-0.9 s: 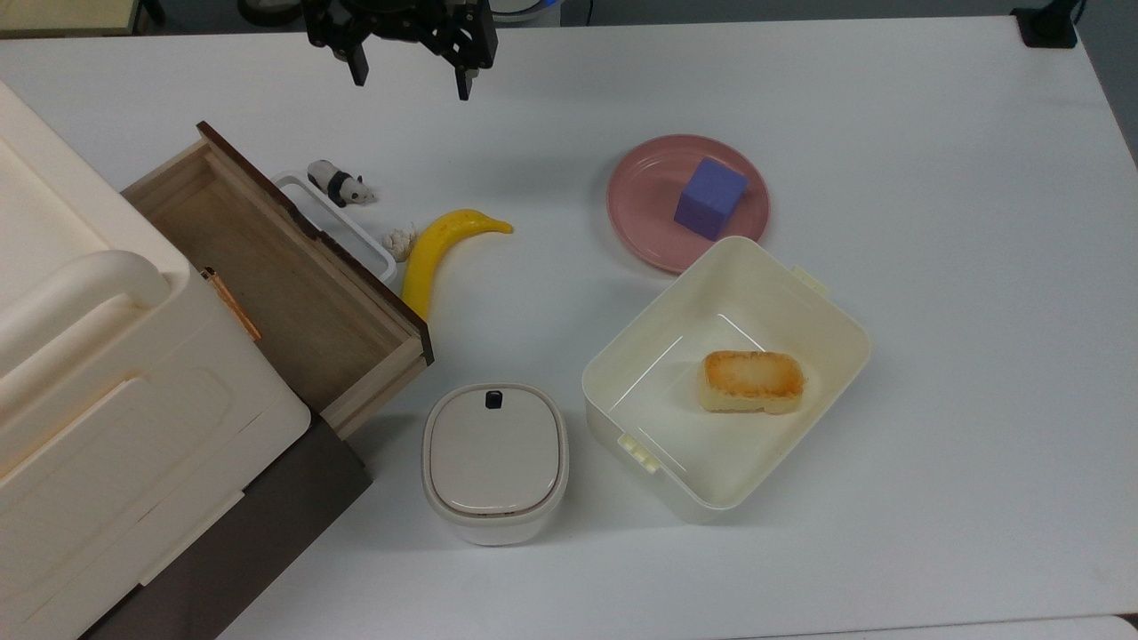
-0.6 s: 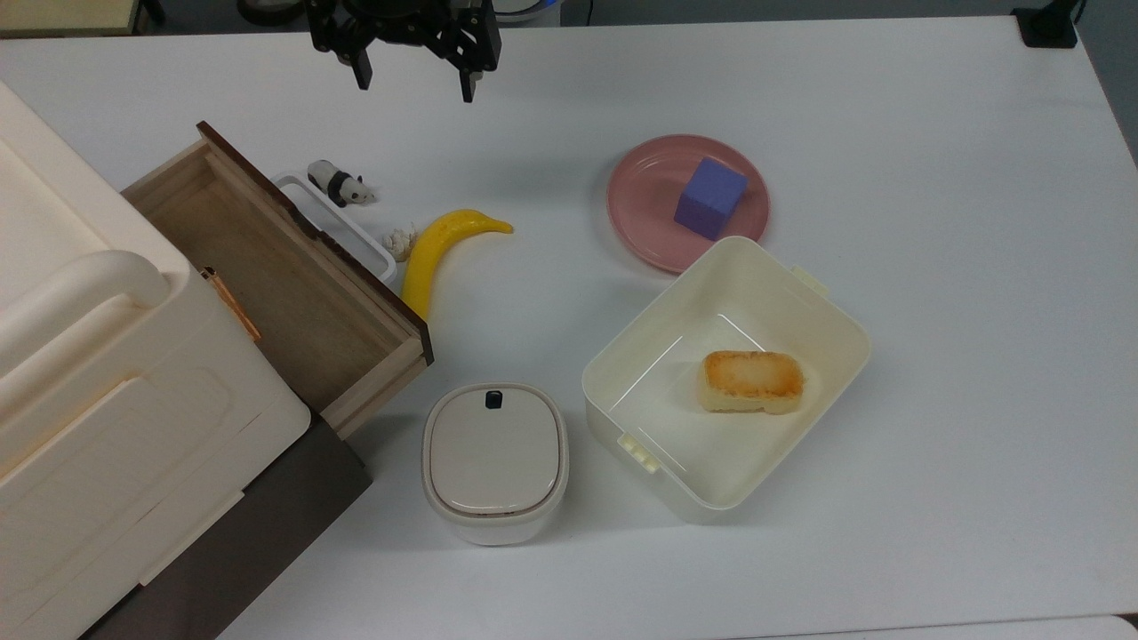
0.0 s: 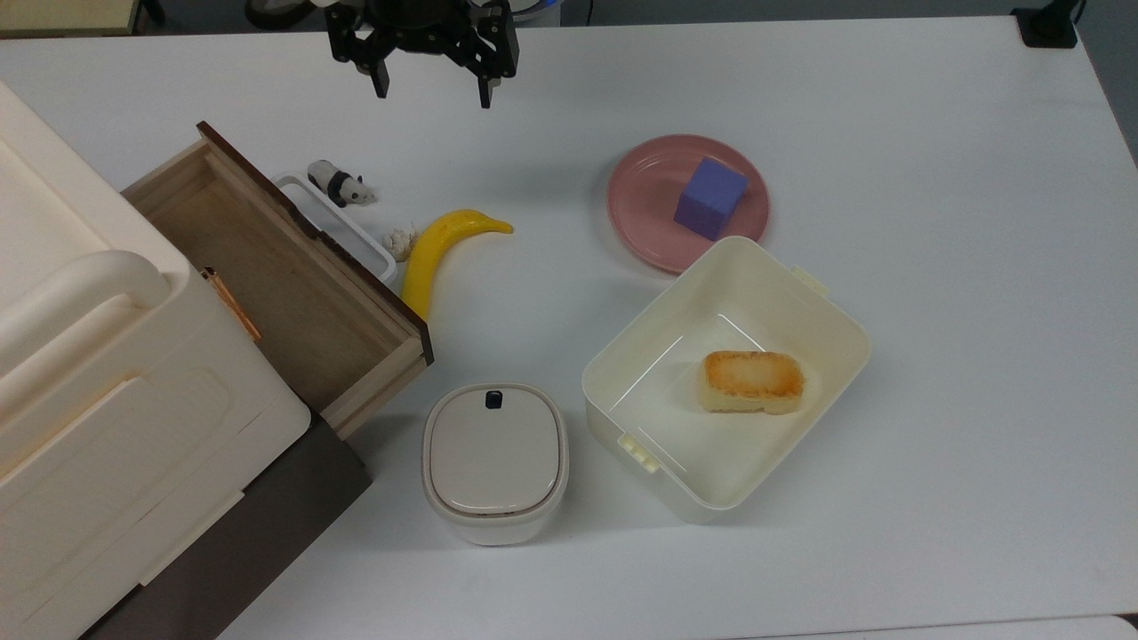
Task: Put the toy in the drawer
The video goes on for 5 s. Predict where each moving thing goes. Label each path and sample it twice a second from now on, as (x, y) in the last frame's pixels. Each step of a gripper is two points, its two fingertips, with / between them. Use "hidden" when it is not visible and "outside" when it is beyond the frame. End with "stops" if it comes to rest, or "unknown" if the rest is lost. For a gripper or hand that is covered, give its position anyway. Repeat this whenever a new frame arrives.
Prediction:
black and white panda toy: (338, 183) (338, 183) (338, 183) (338, 183) (338, 183) (338, 183) (338, 183) (338, 183) (339, 182) (329, 167) (328, 109)
gripper: (386, 92)/(481, 101) (386, 92)/(481, 101) (379, 90)/(474, 101) (375, 87)/(469, 102) (389, 100)/(481, 112) (272, 132)/(355, 107) (294, 144)/(363, 107) (306, 171)/(365, 134) (313, 187)/(353, 157) (307, 172)/(332, 156) (311, 104)/(343, 89)

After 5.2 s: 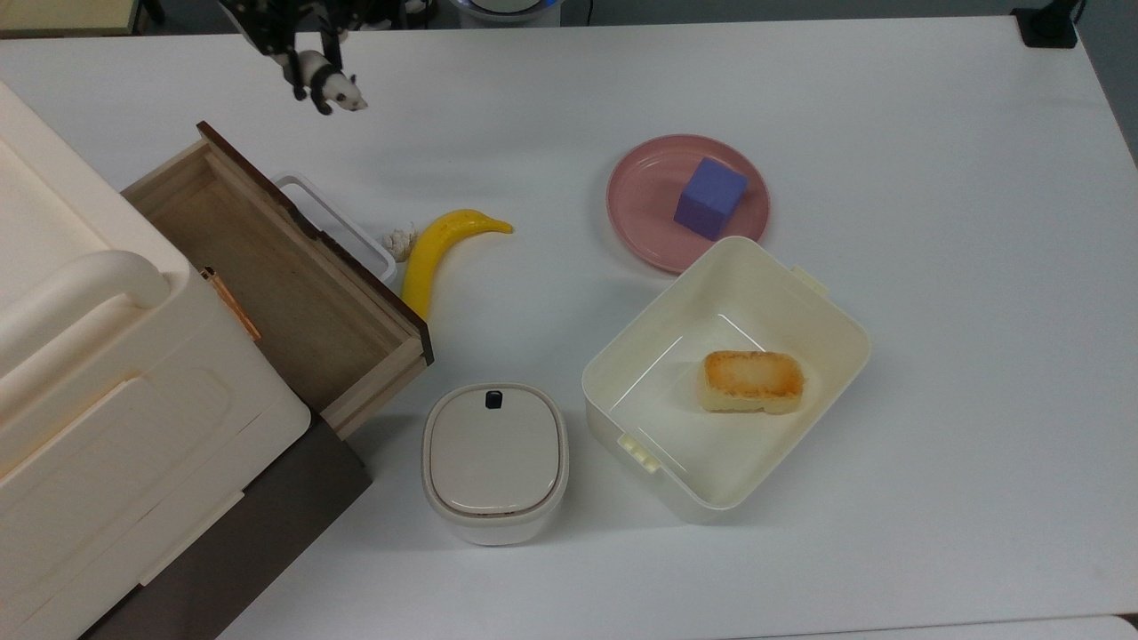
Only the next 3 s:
black and white panda toy: (329, 84) (222, 168) (206, 253) (219, 270) stops
gripper: (294, 82)/(329, 68) (166, 172)/(210, 160) (190, 266)/(232, 254) (176, 254)/(255, 241) (242, 117)/(341, 98) (370, 95)/(459, 109) (410, 110)/(504, 107)

